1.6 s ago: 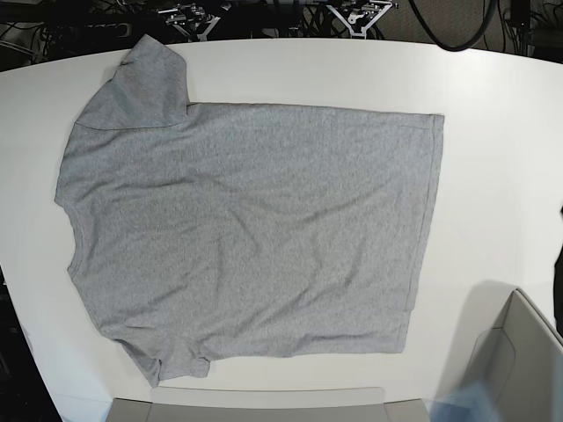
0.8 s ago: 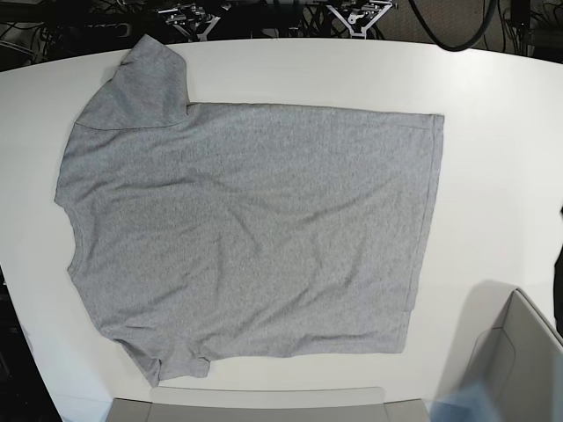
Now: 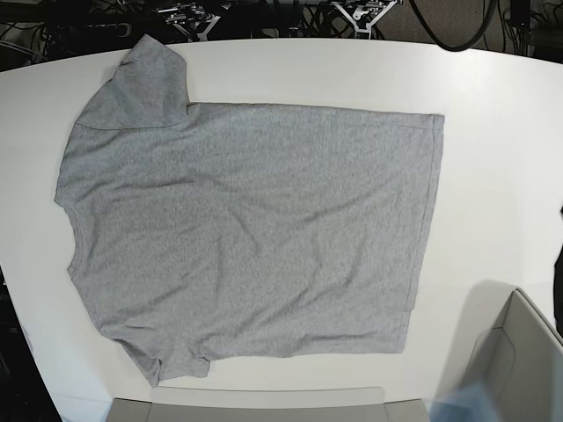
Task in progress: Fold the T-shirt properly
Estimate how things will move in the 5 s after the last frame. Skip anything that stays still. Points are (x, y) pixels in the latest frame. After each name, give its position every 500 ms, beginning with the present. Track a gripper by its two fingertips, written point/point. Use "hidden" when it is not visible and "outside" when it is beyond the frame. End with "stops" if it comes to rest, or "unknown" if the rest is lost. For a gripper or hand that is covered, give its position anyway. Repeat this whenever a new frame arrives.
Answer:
robot's left gripper: outside outside outside outside (407, 20)/(399, 20) (406, 21)/(399, 20) (406, 21)/(399, 21) (407, 22)/(400, 21) (441, 45)/(432, 43) (430, 115)/(418, 117) (451, 100)/(441, 106)
robot's right gripper: (204, 17)/(204, 17) (200, 8)/(200, 8) outside outside (137, 27)/(120, 26) (115, 40)/(100, 32) (110, 71)/(96, 63) (120, 84)/(107, 75) (142, 93)/(129, 84) (142, 89)/(130, 80) (142, 88)/(130, 79)

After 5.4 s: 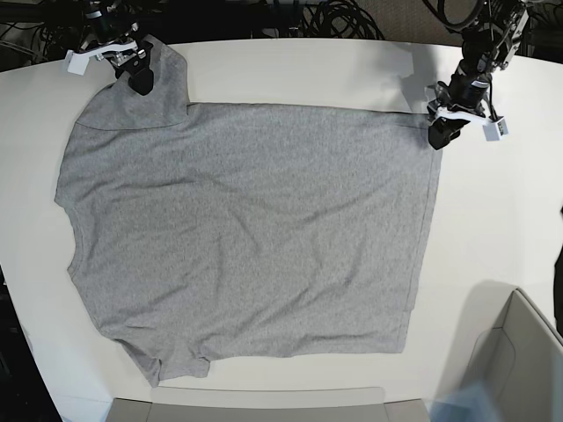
grey T-shirt: (239, 222) (239, 222) (238, 219) (242, 203) (256, 185) (260, 194) (262, 212) (264, 229) (262, 231) (261, 236) (260, 237)
robot's left gripper: (440, 120)/(431, 126) (427, 120)/(420, 124) (409, 114)/(408, 114) (433, 90)/(432, 91) (443, 69)/(442, 69) (454, 85)/(453, 86) (465, 133)/(464, 134) (467, 171)/(466, 172) (460, 188)/(459, 189) (452, 201)/(450, 201) (449, 211)/(448, 212)
robot's right gripper: (142, 88)/(130, 79) (141, 85)/(133, 80) (139, 72)/(139, 71) (111, 62)/(111, 61) (106, 58)/(106, 57) (111, 87)/(110, 87) (103, 139)/(102, 139) (104, 178)/(103, 177) (117, 203)/(116, 203) (119, 217)/(118, 217) (117, 228)/(116, 228)

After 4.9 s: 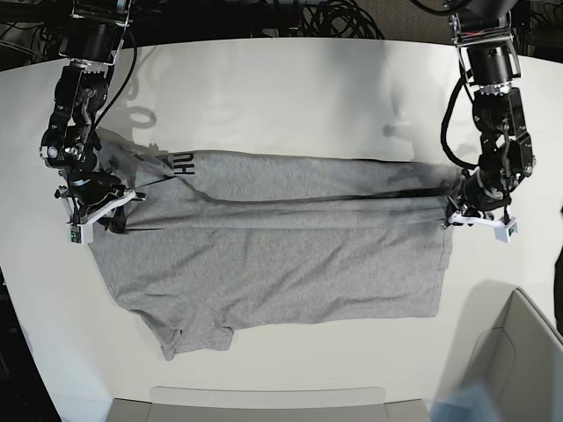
grey T-shirt: (260, 237) (260, 237) (260, 237) (260, 237) (260, 237) (260, 237) (260, 237) (260, 237) (260, 237) (260, 237) (259, 221)
robot's left gripper: (451, 215)/(450, 216) (454, 206)/(447, 213) (459, 213)/(449, 219) (448, 184)/(438, 189) (448, 175)/(438, 180) (445, 160)/(437, 166) (458, 167)/(451, 173) (467, 169)/(458, 176) (450, 179)/(440, 185) (445, 172)/(443, 173) (452, 142)/(451, 143)
robot's right gripper: (117, 229)/(116, 229) (120, 236)/(108, 235) (97, 245)/(78, 242) (79, 172)/(62, 170) (88, 163)/(74, 160) (98, 167)/(83, 164) (99, 164)/(84, 162) (99, 164)/(84, 162) (99, 164)/(84, 161) (93, 159)/(92, 159) (77, 133)/(76, 133)

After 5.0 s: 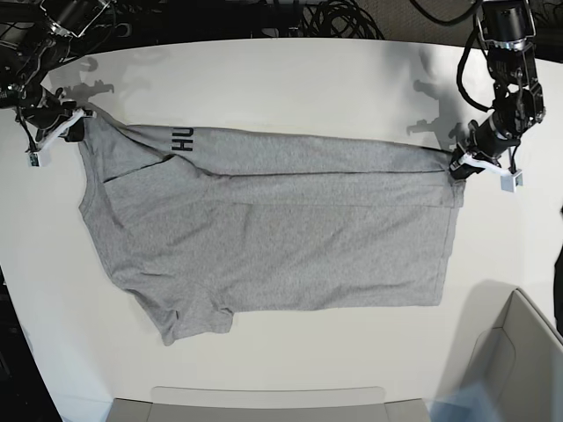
grey T-shirt: (259, 221) (263, 192) (267, 172) (269, 165) (271, 160) stops
robot's left gripper: (452, 142)/(451, 143) (454, 96)/(453, 96) (463, 65)/(461, 66) (465, 58)/(455, 60) (493, 74)/(484, 76) (473, 142)/(467, 143) (459, 159)/(456, 159) (459, 154)/(456, 155) (458, 152)/(455, 153) (458, 152)/(455, 153) (478, 201)/(463, 207)
robot's right gripper: (77, 133)/(76, 133) (74, 108)/(73, 108) (74, 88)/(72, 89) (80, 90)/(69, 91) (57, 114)/(43, 115) (86, 204)/(70, 209) (160, 213)/(147, 217) (159, 181)/(144, 185) (147, 258)/(119, 265) (169, 257)/(144, 258) (172, 261)/(147, 260)

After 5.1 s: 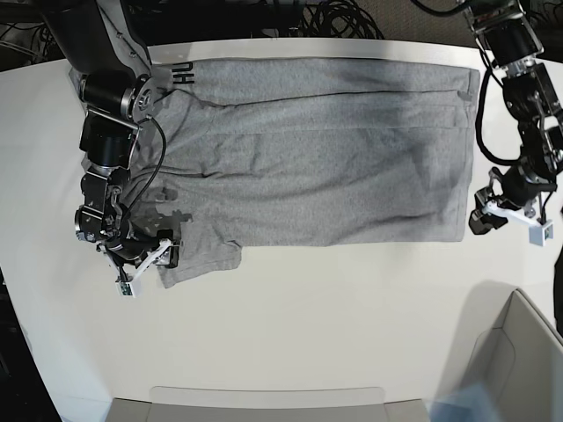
grey T-shirt: (270, 156) (270, 156) (272, 158) (272, 158) (272, 158) (272, 158) (271, 159) (269, 162) (267, 161) (266, 156) (265, 145)
robot's left gripper: (486, 215)/(471, 222) (460, 209)/(444, 211) (457, 220)/(441, 222) (455, 231)/(439, 234) (454, 225)/(438, 228) (437, 210)/(424, 210) (430, 208)/(429, 208) (433, 213)/(432, 214) (446, 197)/(445, 197) (470, 198)/(468, 197) (472, 181)/(471, 180)
robot's right gripper: (172, 261)/(147, 261) (172, 260)/(147, 260) (176, 261)/(152, 261) (177, 262)/(153, 261) (176, 261)/(152, 261) (190, 259)/(166, 263) (177, 264)/(175, 265) (162, 286)/(160, 287) (153, 283)/(151, 284) (149, 270)/(147, 271) (130, 249)/(129, 249)

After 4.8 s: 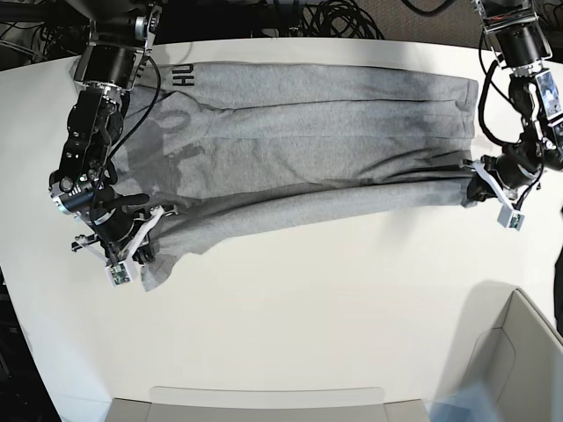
grey T-shirt: (265, 149) (266, 139) (268, 128) (268, 123) stops
robot's left gripper: (470, 188)/(469, 187) (476, 164)/(475, 164) (468, 135)/(467, 134) (466, 114)/(464, 113) (465, 110)/(464, 109) (463, 108)/(462, 108) (466, 108)/(459, 105) (503, 123)/(479, 114) (490, 122)/(468, 115) (474, 113)/(453, 107) (461, 113)/(442, 108)
robot's right gripper: (146, 258)/(144, 259) (129, 229)/(128, 229) (120, 189)/(118, 189) (115, 161)/(114, 162) (116, 143)/(114, 143) (120, 122)/(118, 122) (124, 114)/(119, 115) (129, 116)/(115, 119) stops

